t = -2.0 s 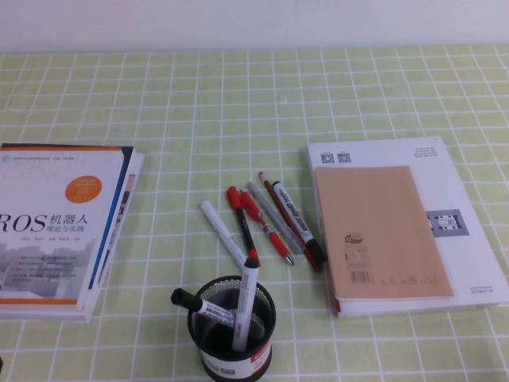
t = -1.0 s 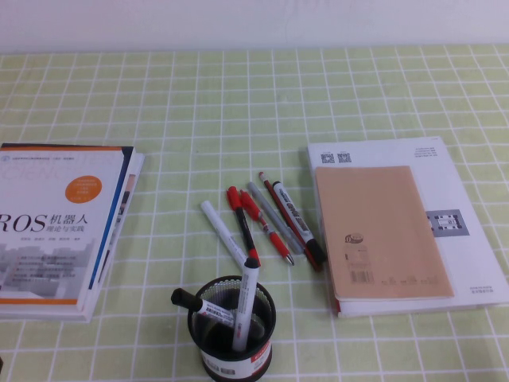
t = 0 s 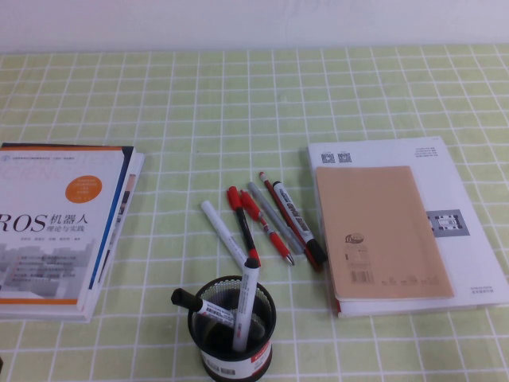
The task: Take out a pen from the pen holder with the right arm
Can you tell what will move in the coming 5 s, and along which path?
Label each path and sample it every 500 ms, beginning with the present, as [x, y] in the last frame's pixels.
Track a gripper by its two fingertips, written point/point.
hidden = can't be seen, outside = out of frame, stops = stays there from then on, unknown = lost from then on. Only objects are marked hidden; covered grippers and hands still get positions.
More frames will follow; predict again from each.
white marker with black cap: [244, 312] [244, 312] [244, 312] [244, 312] [244, 312] [244, 312] [244, 312] [244, 312] [244, 312] [237, 299] [229, 283]
black mesh pen holder: [232, 329] [232, 329] [232, 329] [232, 329] [232, 329] [232, 329] [232, 329] [232, 329] [232, 329] [228, 334] [224, 341]
white marker with black cap: [216, 313] [216, 313] [216, 313] [216, 313] [216, 313] [216, 313] [216, 313] [216, 313] [216, 313] [213, 325] [209, 339]
black robot gripper: outside outside [468, 279]/[496, 307] [376, 280]/[400, 314] [277, 281]/[294, 320] [248, 264]/[268, 301] [230, 267]/[241, 299] [219, 267]/[229, 299] [229, 267]/[223, 293] [217, 243]/[215, 272] [200, 213]/[206, 248]

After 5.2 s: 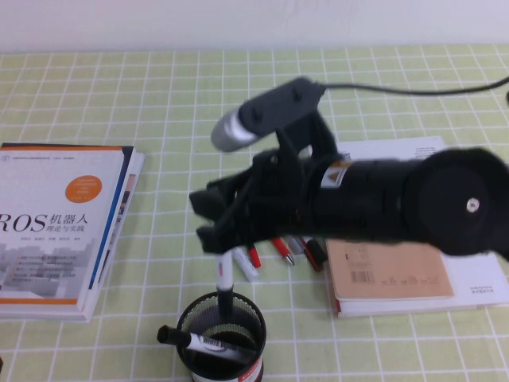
white marker with black cap: [225, 276] [254, 223] [261, 223] [260, 226] [261, 227] stops
black robot gripper: [192, 201]/[202, 238] [213, 163]/[232, 182] [215, 168]/[240, 178] [215, 166]/[240, 174] [220, 160]/[246, 167] [224, 155]/[251, 159] [294, 201]/[323, 222] [407, 282]/[437, 331] [457, 311]/[490, 380] outside outside

